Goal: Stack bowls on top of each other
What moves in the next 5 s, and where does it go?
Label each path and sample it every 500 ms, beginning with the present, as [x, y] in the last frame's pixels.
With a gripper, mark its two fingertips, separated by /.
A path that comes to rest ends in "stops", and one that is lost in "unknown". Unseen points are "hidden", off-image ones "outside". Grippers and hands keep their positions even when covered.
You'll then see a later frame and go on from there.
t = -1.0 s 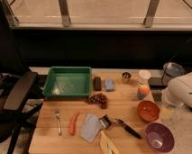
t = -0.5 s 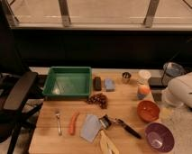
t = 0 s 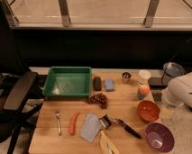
red bowl: [148, 111] [148, 111] [148, 111] [148, 111] [148, 111] [149, 111] [149, 112] [151, 108] [155, 99] [163, 98] [172, 104]
robot's right gripper: [161, 117]/[163, 94] [161, 117]/[163, 94] [161, 117]/[163, 94] [154, 120]/[155, 97] [143, 125]/[145, 104] [141, 123]/[148, 104] [140, 122]/[147, 108] [143, 119]/[145, 114] [147, 111]/[148, 109] [161, 105]/[161, 104] [171, 116]/[171, 115]

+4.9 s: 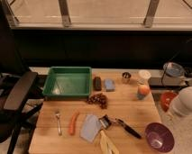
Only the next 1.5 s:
red bowl: [172, 102] [171, 111] [169, 121] [168, 128]
robot's right gripper: [168, 113]/[169, 112] [177, 128]/[178, 127] [175, 139]/[175, 137] [172, 152]/[170, 134]

